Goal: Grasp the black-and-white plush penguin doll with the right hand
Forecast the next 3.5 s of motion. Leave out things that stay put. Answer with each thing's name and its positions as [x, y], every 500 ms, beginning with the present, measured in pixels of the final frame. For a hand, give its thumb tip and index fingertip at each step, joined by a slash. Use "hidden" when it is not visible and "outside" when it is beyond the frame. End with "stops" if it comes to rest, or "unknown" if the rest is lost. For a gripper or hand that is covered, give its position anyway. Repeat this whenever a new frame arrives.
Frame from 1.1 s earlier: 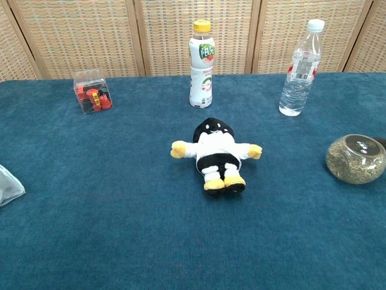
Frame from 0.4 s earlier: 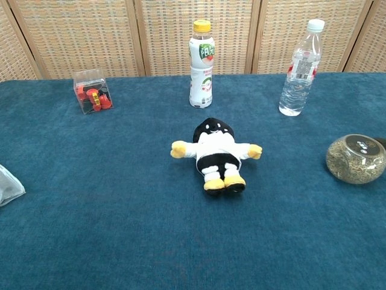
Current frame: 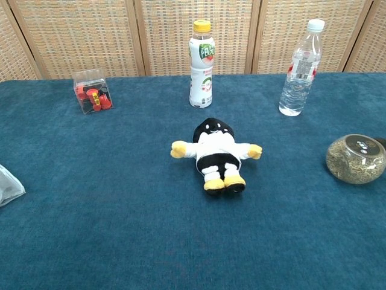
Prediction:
right robot hand: outside [379, 123]/[358, 44] [265, 135]/[250, 80] [220, 133]/[212, 98] [196, 144]/[190, 116] [182, 153]/[178, 130] [182, 158]/[178, 138] [183, 158]/[180, 141]

